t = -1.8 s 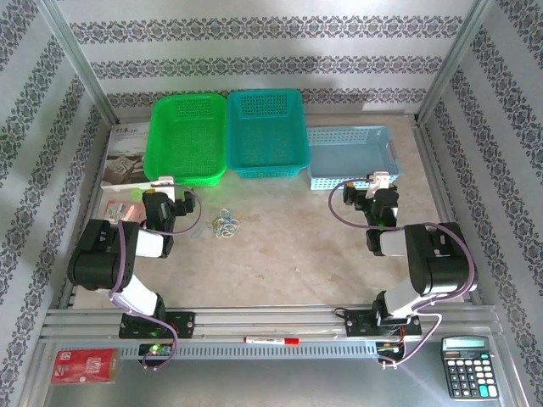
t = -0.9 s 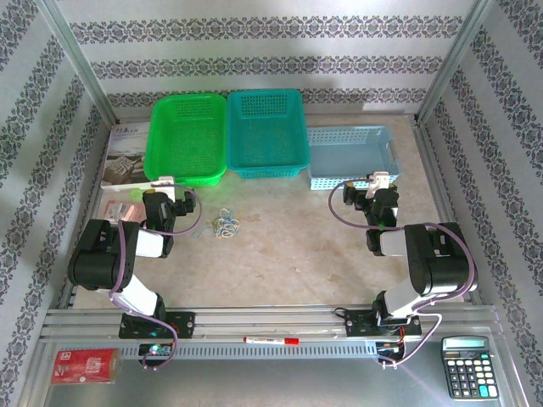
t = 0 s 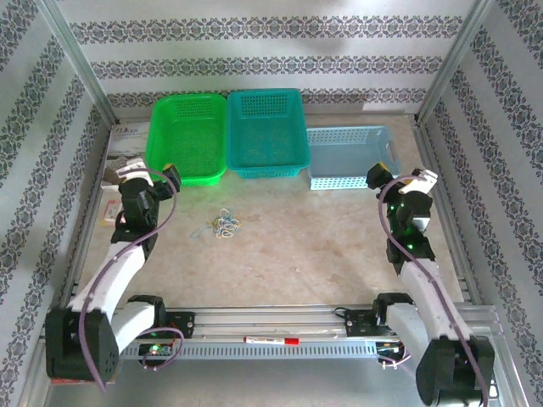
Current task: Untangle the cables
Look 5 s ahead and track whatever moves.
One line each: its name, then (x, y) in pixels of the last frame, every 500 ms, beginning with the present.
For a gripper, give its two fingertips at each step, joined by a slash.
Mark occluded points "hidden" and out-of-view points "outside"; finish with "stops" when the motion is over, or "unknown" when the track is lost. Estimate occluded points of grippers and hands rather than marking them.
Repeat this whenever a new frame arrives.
tangled cable bundle: (225, 225) (225, 225) (225, 225) (225, 225) (225, 225) (225, 225) (225, 225) (228, 224) (233, 225) (243, 230) (247, 231)
blue cable: (218, 227) (218, 227) (218, 227) (218, 227) (218, 227) (218, 227) (218, 227) (224, 225) (232, 225) (242, 226) (247, 225)
yellow cable: (227, 227) (227, 227) (227, 227) (227, 227) (227, 227) (227, 227) (227, 227) (228, 227) (232, 229) (241, 232) (244, 234)
yellow cable: (226, 226) (226, 226) (226, 226) (226, 226) (226, 226) (226, 226) (226, 226) (228, 226) (233, 227) (242, 231) (246, 233)
robot's left gripper: (137, 177)/(168, 167) (163, 205)/(186, 193) (186, 232)/(212, 222) stops
robot's right gripper: (380, 164)/(405, 178) (297, 211)/(315, 211) (256, 231)/(269, 231) (238, 222)/(246, 222) (231, 218)/(231, 218) (221, 205)/(226, 205) (227, 223)/(240, 224) (230, 224)/(231, 224) (236, 216)/(236, 216) (241, 221)/(251, 219) (264, 222)/(277, 221)

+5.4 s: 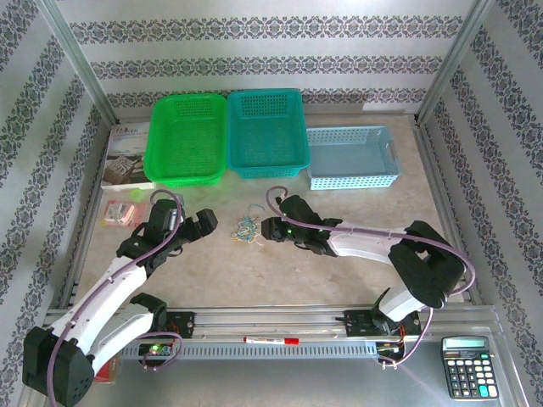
blue cable: (249, 222) (249, 222) (248, 219) (242, 220) (234, 235) (233, 236) (236, 232) (239, 227) (243, 218) (248, 207) (253, 196)
yellow cable: (244, 234) (245, 234) (249, 231) (247, 223) (245, 241) (244, 242) (244, 242) (244, 242) (246, 241) (248, 239) (250, 238)
yellow cable: (246, 233) (247, 233) (250, 229) (247, 222) (245, 240) (244, 241) (244, 241) (244, 241) (246, 240) (249, 238) (252, 236)
robot's left gripper: (187, 229)/(212, 218) (188, 230)/(214, 219) (188, 229)/(214, 218) (189, 229)/(214, 218) (189, 230)/(213, 218) (196, 228)/(216, 219) (216, 233)/(232, 229) (227, 231)/(241, 231) (224, 236)/(238, 236) (220, 228)/(237, 229) (227, 222)/(246, 223)
robot's right gripper: (264, 227)/(275, 226) (263, 228)/(266, 228) (258, 206)/(258, 206) (245, 196)/(245, 196) (250, 217)/(251, 217) (251, 211)/(251, 211) (248, 205)/(248, 205) (241, 197)/(241, 197) (250, 151)/(250, 150) (263, 153)/(263, 153) (259, 153)/(260, 153)

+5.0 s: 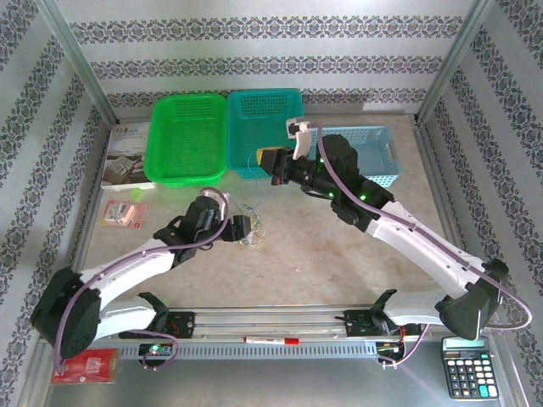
tangled cable bundle: (252, 234) (254, 232) (265, 223) (276, 222) (272, 227) (273, 230) stops
blue cable: (253, 195) (270, 172) (302, 161) (290, 168) (270, 148) (305, 102) (345, 63) (353, 66) (343, 133) (333, 151) (331, 152)
yellow cable: (250, 237) (253, 236) (262, 226) (272, 221) (269, 227) (266, 231) (260, 234) (255, 235) stops
yellow cable: (252, 236) (255, 234) (265, 224) (276, 221) (273, 226) (272, 229) (270, 232) stops
robot's left gripper: (230, 221)/(249, 222) (238, 233)/(254, 233) (237, 221)/(253, 222) (241, 209)/(260, 213) (267, 205)/(283, 211) (252, 223)/(265, 227) (250, 212)/(269, 217) (242, 198)/(267, 204) (241, 194)/(268, 200) (240, 196)/(267, 202) (237, 200)/(264, 205)
robot's right gripper: (258, 153)/(258, 153) (304, 103)/(304, 103) (355, 76)/(355, 76) (304, 95)/(304, 95) (279, 88)/(279, 88) (338, 18)/(338, 18) (369, 1)/(369, 1) (377, 10)/(377, 10) (350, 89)/(350, 89) (352, 121)/(352, 122) (354, 122)/(366, 129)

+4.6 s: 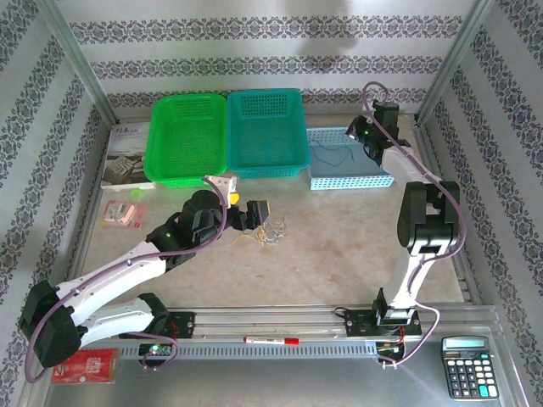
yellow cable: (254, 235) (254, 234) (254, 233) (253, 233) (253, 232) (252, 231) (256, 227) (260, 202) (265, 162) (221, 135) (192, 142)
robot's left gripper: (240, 197)/(266, 203) (236, 202)/(264, 206) (222, 214)/(248, 213) (214, 245)/(237, 239) (223, 243)/(237, 239) (233, 241)/(238, 240) (241, 226)/(242, 226) (255, 185)/(255, 185) (242, 153)/(242, 153) (195, 128)/(196, 128) (173, 131)/(173, 131)
robot's right gripper: (355, 125)/(355, 125) (355, 117)/(366, 125) (295, 147)/(309, 150) (277, 223)/(293, 221) (281, 226)/(296, 224) (279, 225)/(295, 223) (262, 214)/(278, 212) (265, 224)/(279, 222) (271, 228)/(285, 226) (272, 213)/(288, 212) (278, 214)/(302, 211)

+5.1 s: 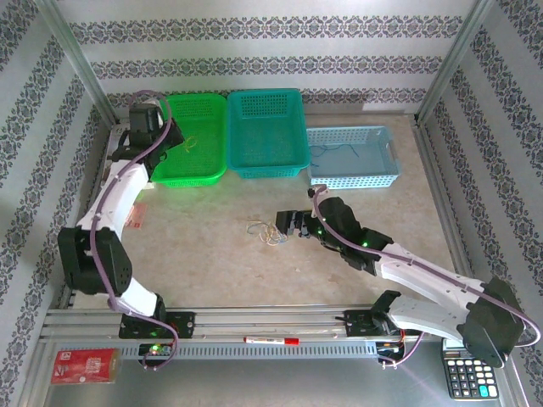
robot's left gripper: (173, 130)/(174, 130) (176, 130)/(188, 125) (167, 128)/(190, 117) (212, 201)/(234, 193) (216, 218)/(238, 209) (215, 178)/(240, 171) (215, 197)/(240, 190) (221, 208)/(245, 201) (228, 216)/(252, 209) (240, 229)/(260, 224) (248, 228)/(262, 225)
robot's right gripper: (279, 214)/(305, 212) (286, 218)/(311, 216) (287, 223)/(307, 221) (293, 226)/(308, 226) (285, 233)/(298, 233) (270, 224)/(284, 223) (275, 227)/(279, 226) (294, 231)/(299, 231) (284, 225)/(298, 225) (286, 230)/(293, 230) (287, 230)/(294, 230)

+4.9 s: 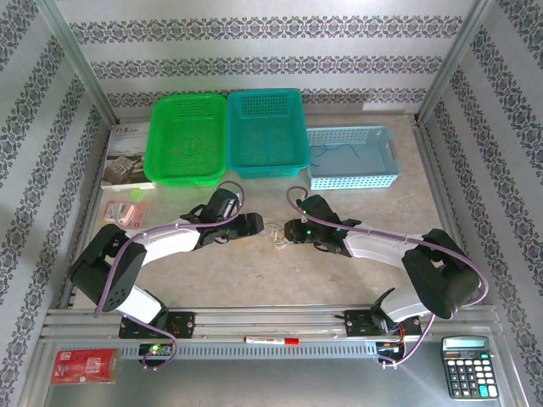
tangled cable bundle: (277, 234) (277, 234) (273, 228) (266, 211) (268, 216) (270, 223) (270, 226) stops
yellow cable: (271, 231) (271, 231) (271, 218) (268, 197) (268, 201) (272, 203) (277, 197) (281, 171) (251, 151) (210, 143) (196, 147)
robot's left gripper: (246, 229)/(262, 225) (253, 224)/(261, 223) (260, 223)/(260, 222) (264, 172)/(264, 172) (262, 181)/(262, 181) (269, 188)/(269, 187) (275, 187)/(275, 187) (265, 152)/(266, 152) (244, 148)/(244, 148) (191, 128)/(191, 128) (177, 126)/(180, 124)
robot's right gripper: (287, 230)/(294, 230) (287, 230)/(294, 230) (287, 231)/(294, 231) (292, 236)/(299, 236) (292, 216)/(306, 216) (277, 209)/(293, 204) (268, 198)/(279, 195) (287, 217)/(293, 216) (291, 211)/(306, 210) (309, 215)/(325, 216) (324, 210)/(340, 214)

